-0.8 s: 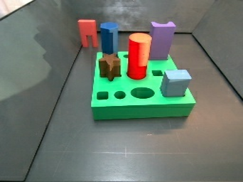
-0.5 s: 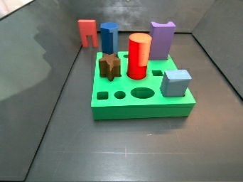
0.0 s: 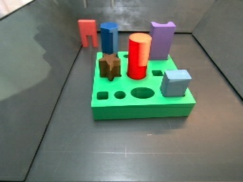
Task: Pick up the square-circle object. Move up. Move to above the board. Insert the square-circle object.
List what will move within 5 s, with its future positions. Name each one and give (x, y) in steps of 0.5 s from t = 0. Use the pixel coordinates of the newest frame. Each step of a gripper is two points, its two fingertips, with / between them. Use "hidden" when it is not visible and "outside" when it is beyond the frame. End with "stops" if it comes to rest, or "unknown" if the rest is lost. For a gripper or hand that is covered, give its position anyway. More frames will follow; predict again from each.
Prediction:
red two-legged square-circle peg: (88, 33) (88, 33) (88, 33) (88, 33) (89, 33) (88, 32) (88, 25) (87, 18) hidden hidden hidden
gripper: (111, 8)/(88, 8) (96, 14)/(74, 15) (100, 22)/(78, 22) (100, 30)/(80, 29) (94, 30)/(85, 29) (94, 30)/(84, 29) (95, 29)/(85, 28) (93, 15)/(83, 15) (89, 2)/(78, 3) outside outside

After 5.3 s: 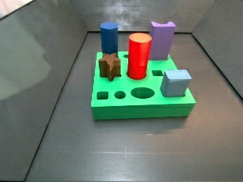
red two-legged square-circle peg: hidden hidden hidden hidden (115, 0) (114, 16) (111, 42) (108, 61) (111, 70) (110, 80) (98, 91)
green board with shaped holes: (141, 87) (141, 87) (141, 87) (141, 87) (141, 87) (141, 87) (141, 87) (141, 87) (142, 87) (140, 88) (130, 93)
light blue rectangular block: (175, 83) (175, 83) (175, 83) (175, 83) (175, 83) (175, 83) (175, 83) (176, 83) (176, 83) (175, 84) (165, 88)
purple arch peg: (161, 41) (161, 41) (161, 41) (161, 41) (161, 41) (161, 41) (161, 41) (161, 41) (162, 41) (160, 41) (152, 43)
red cylinder peg: (139, 56) (139, 56) (139, 56) (139, 56) (139, 56) (139, 56) (139, 56) (139, 56) (139, 56) (137, 57) (128, 60)
brown star peg: (110, 67) (110, 67) (110, 67) (110, 67) (110, 67) (110, 67) (110, 67) (110, 67) (110, 67) (108, 68) (98, 72)
gripper: outside outside outside outside outside (125, 5)/(102, 5) (131, 39)/(111, 37) (115, 59)/(98, 59) (119, 70)/(101, 70) (123, 79)/(106, 79) (112, 88)/(95, 88)

